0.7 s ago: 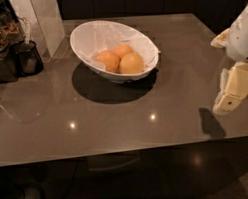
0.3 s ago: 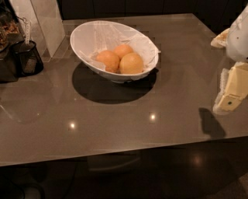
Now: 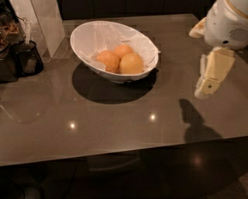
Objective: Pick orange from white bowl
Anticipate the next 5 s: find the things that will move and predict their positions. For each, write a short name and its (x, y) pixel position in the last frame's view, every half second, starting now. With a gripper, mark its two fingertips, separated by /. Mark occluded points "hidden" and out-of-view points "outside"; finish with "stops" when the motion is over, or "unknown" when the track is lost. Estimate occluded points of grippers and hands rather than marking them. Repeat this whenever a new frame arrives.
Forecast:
robot gripper: (200, 95)/(191, 34) (185, 83)/(176, 25) (175, 72)/(173, 22) (163, 66)/(167, 26) (156, 63)/(162, 28) (152, 63)/(157, 29) (149, 61)/(153, 35) (145, 60)/(149, 38) (138, 61)/(143, 34) (137, 62)/(142, 36) (135, 65)/(141, 42)

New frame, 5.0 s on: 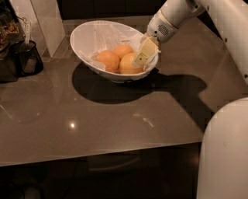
large orange: (131, 65) (131, 65) (131, 65) (131, 65) (131, 65) (131, 65) (132, 64) (132, 63) (132, 63) (135, 54) (140, 48)
robot gripper: (135, 65)/(141, 42) (133, 68)/(139, 45) (132, 69)/(138, 48) (131, 71)/(137, 50) (130, 72)/(136, 51) (130, 73)/(136, 52) (130, 73)/(136, 52) (131, 72)/(137, 51) (132, 71)/(137, 51) (135, 64)/(142, 42) (140, 59)/(147, 35)

